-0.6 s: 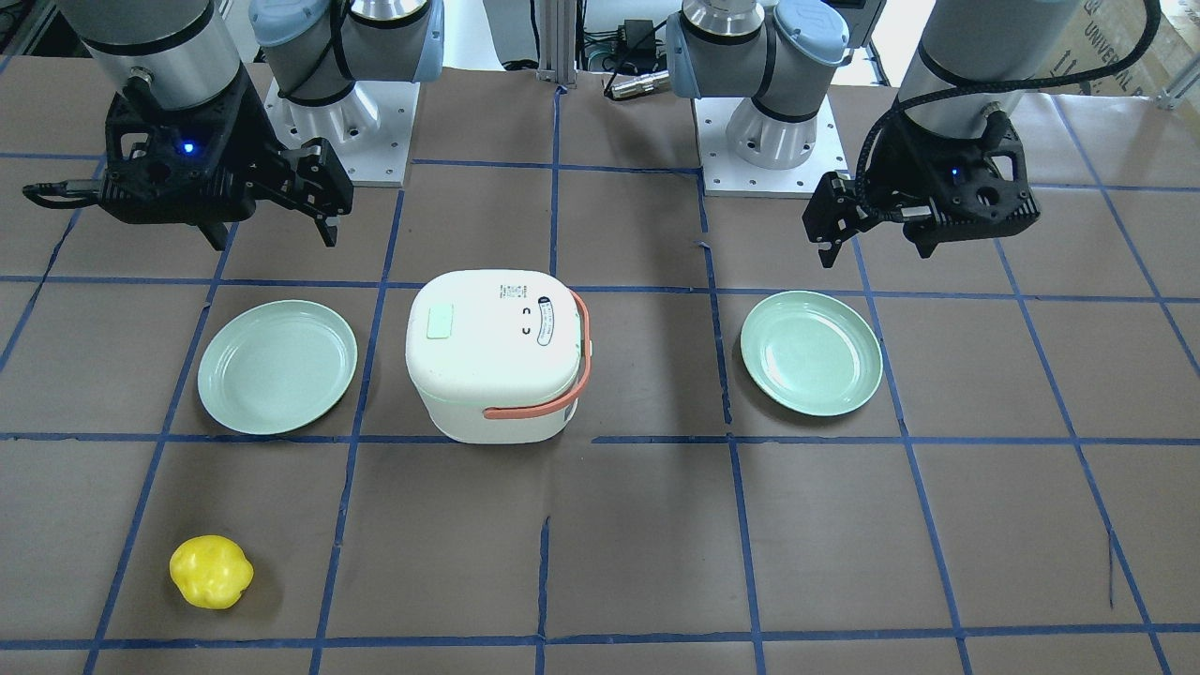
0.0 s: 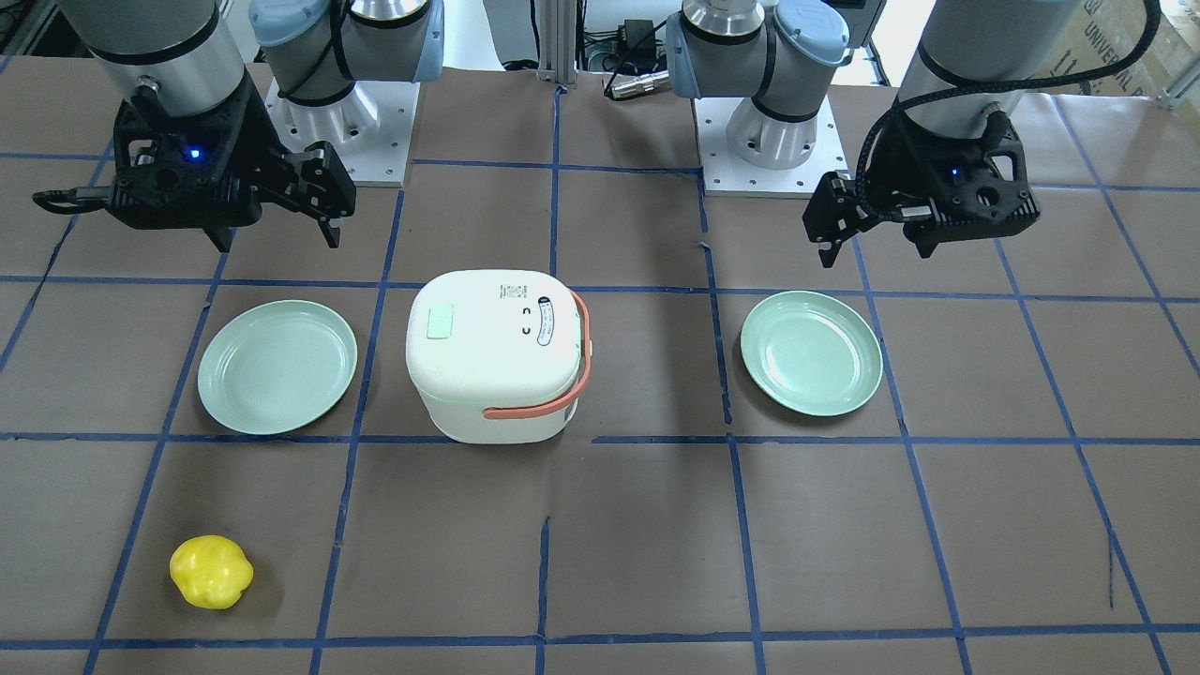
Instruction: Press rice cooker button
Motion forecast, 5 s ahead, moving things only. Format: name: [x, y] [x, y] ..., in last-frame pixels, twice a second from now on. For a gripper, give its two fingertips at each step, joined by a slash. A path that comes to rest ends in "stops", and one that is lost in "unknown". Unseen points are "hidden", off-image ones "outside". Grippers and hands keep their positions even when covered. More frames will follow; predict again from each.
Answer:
white rice cooker lid: [493, 334] [493, 334] [493, 334] [493, 334] [493, 334] [493, 334] [493, 333] [493, 330] [493, 328] [522, 311] [551, 293]
left gripper: [223, 251]/[334, 246] [282, 264]/[359, 260] [340, 276]/[384, 274] [399, 288]/[409, 288] [413, 302]/[423, 302] [426, 317]/[436, 317] [433, 324]/[442, 324] [432, 324]/[441, 324] [431, 324]/[441, 324] [349, 297]/[397, 297] [264, 270]/[352, 268]

